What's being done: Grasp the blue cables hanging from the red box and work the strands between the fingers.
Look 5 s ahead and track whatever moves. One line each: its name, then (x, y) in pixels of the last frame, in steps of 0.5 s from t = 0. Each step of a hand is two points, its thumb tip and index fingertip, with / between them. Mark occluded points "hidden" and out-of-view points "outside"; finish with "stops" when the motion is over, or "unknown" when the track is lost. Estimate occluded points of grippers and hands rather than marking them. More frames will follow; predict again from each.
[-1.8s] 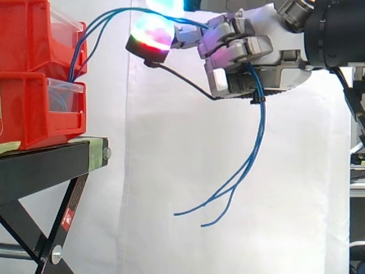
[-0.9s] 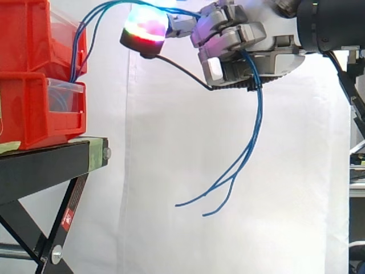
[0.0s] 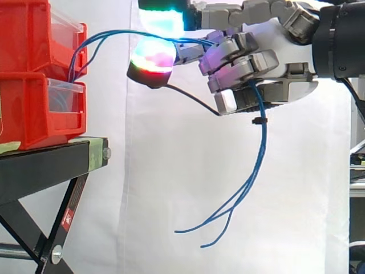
blue cable bundle: (188, 122) (184, 108) (189, 119) (193, 126) (195, 128) (195, 129) (193, 129) stops
five-fingered robot hand: (157, 24)/(153, 53) (157, 7)/(151, 35) (157, 24)/(153, 53) (158, 38)/(156, 67) (159, 43)/(157, 71) (159, 44)/(158, 73) (160, 50)/(156, 76) (161, 55)/(154, 80) (160, 53)/(154, 78) stops

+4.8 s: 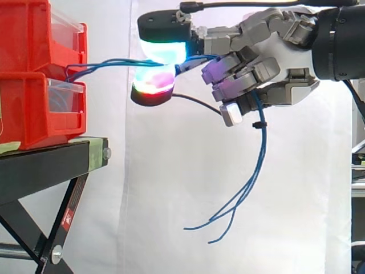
blue cable bundle: (191, 130) (191, 130) (191, 131) (191, 131) (186, 132) (188, 132) (195, 123) (199, 122) (201, 121) (201, 120) (198, 117)
five-fingered robot hand: (161, 52)/(154, 77) (161, 54)/(152, 76) (161, 56)/(151, 74) (161, 58)/(149, 73) (163, 58)/(152, 81) (164, 51)/(156, 80) (165, 51)/(163, 71) (165, 61)/(159, 76) (166, 66)/(157, 79) (166, 65)/(156, 76) (164, 58)/(154, 69)

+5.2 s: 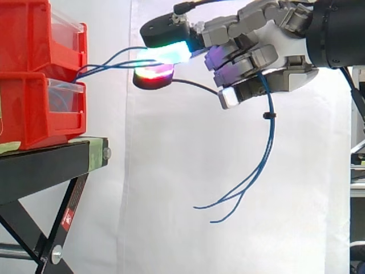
blue cable bundle: (196, 116) (195, 116) (195, 115) (193, 115) (190, 114) stops
five-fingered robot hand: (163, 54)/(153, 66) (164, 52)/(153, 63) (164, 49)/(153, 61) (163, 41)/(154, 57) (163, 35)/(155, 53) (163, 40)/(155, 56) (163, 43)/(155, 55) (164, 42)/(155, 51) stops

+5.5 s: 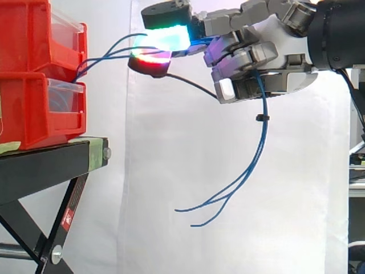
blue cable bundle: (188, 114) (187, 112) (187, 111) (187, 112) (187, 112) (186, 112) (182, 110) (178, 106) (178, 104) (178, 106) (177, 108)
five-fingered robot hand: (164, 39)/(152, 50) (166, 20)/(155, 43) (166, 10)/(157, 39) (165, 14)/(157, 40) (163, 19)/(156, 40) (161, 24)/(154, 40) (157, 22)/(150, 36) (154, 15)/(144, 28) (151, 10)/(137, 22) (150, 11)/(133, 23) (150, 14)/(131, 25)

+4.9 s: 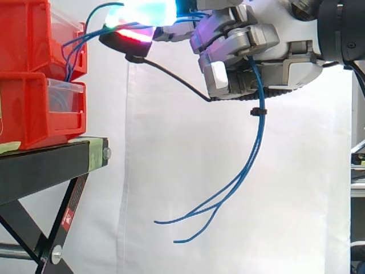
blue cable bundle: (177, 108) (179, 110) (180, 116) (183, 124) (188, 131) (187, 132) (187, 132) (185, 132) (181, 134) stops
five-fingered robot hand: (149, 13)/(131, 24) (152, 18)/(132, 28) (159, 7)/(137, 30) (163, 4)/(143, 38) (162, 18)/(149, 50) (160, 38)/(149, 55) (159, 44)/(149, 56) (163, 24)/(152, 51) (166, 15)/(164, 45) (162, 46)/(159, 50) (161, 60)/(152, 50)

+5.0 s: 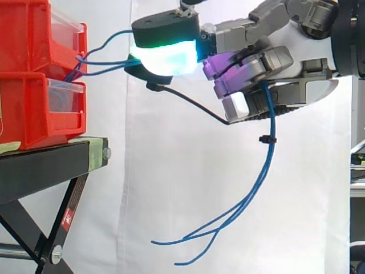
five-fingered robot hand: (161, 60)/(152, 50) (162, 20)/(152, 50) (165, 5)/(153, 48) (165, 11)/(157, 47) (162, 16)/(155, 49) (167, 8)/(153, 50) (160, 41)/(152, 59) (159, 35)/(151, 56) (160, 40)/(151, 59) (160, 46)/(151, 62) (162, 51)/(150, 65)

